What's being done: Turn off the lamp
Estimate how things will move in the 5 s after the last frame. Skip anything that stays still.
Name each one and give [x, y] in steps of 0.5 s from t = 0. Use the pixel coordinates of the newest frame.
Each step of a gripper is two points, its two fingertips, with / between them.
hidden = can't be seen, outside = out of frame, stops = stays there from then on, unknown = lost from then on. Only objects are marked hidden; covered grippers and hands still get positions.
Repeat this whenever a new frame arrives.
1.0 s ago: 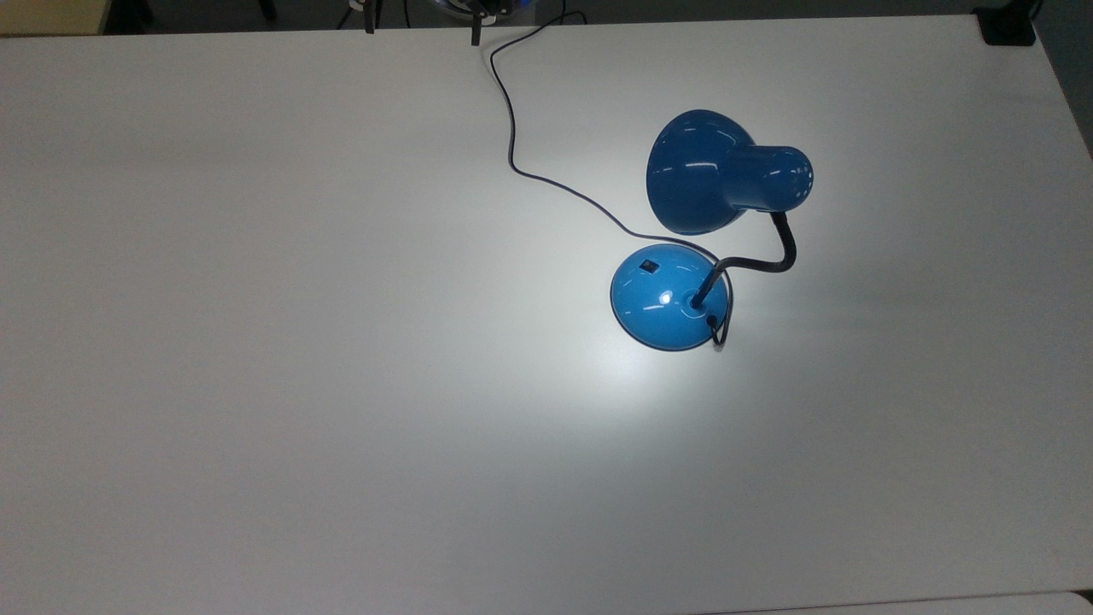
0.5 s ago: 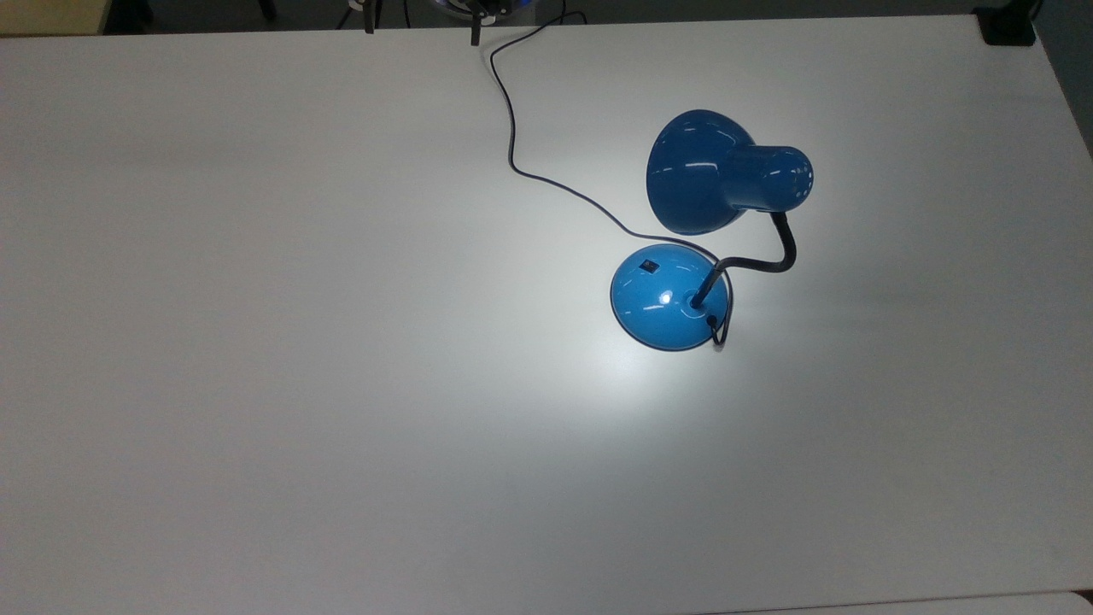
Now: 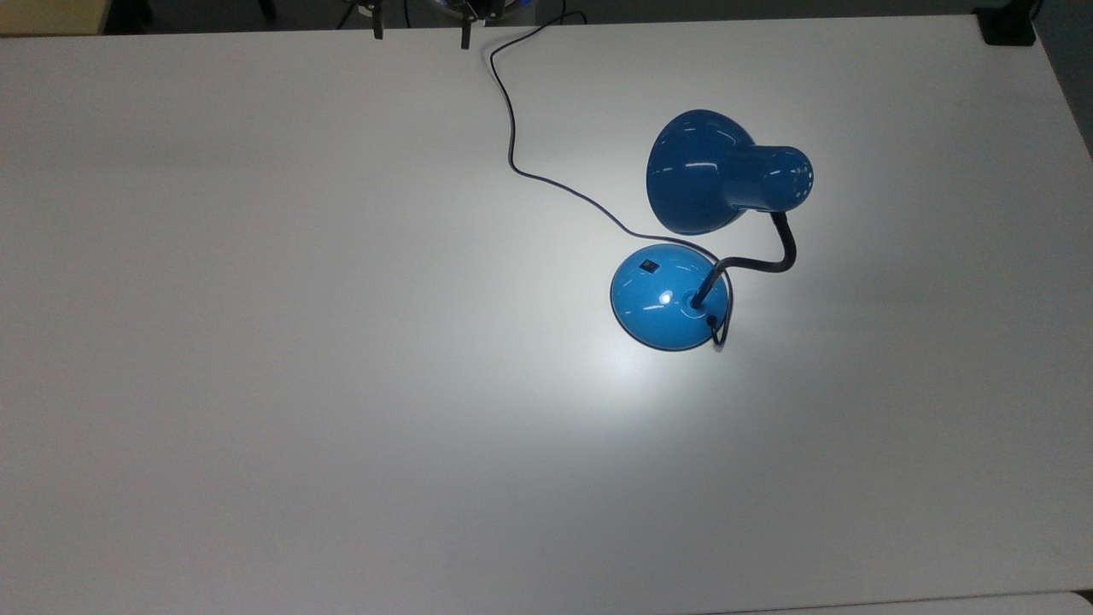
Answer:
gripper: [382, 29]/[463, 40] [418, 42]/[422, 42] [425, 44]/[426, 44] [494, 108]/[495, 108] [562, 177]/[563, 176] [605, 224]/[605, 224] [620, 242]/[621, 241] [632, 262]/[632, 261] [637, 271]/[637, 271] [632, 266]/[632, 266] [567, 217]/[568, 217]

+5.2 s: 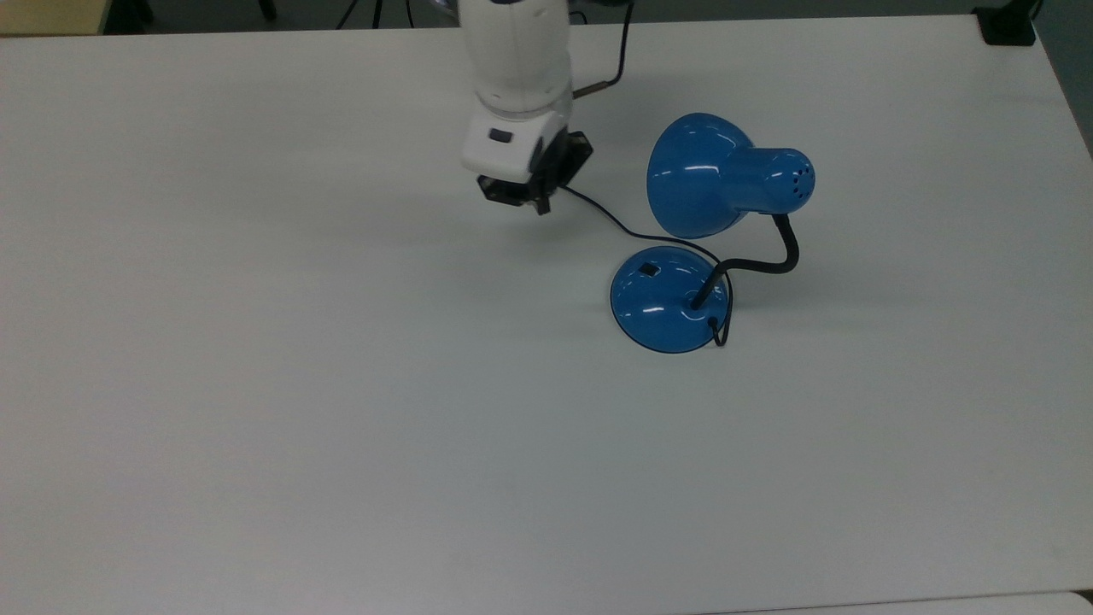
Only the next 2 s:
gripper: [543, 213]/[543, 212] [467, 146]/[467, 146] [429, 97]/[434, 97] [402, 60]/[445, 63] [376, 34]/[470, 42]

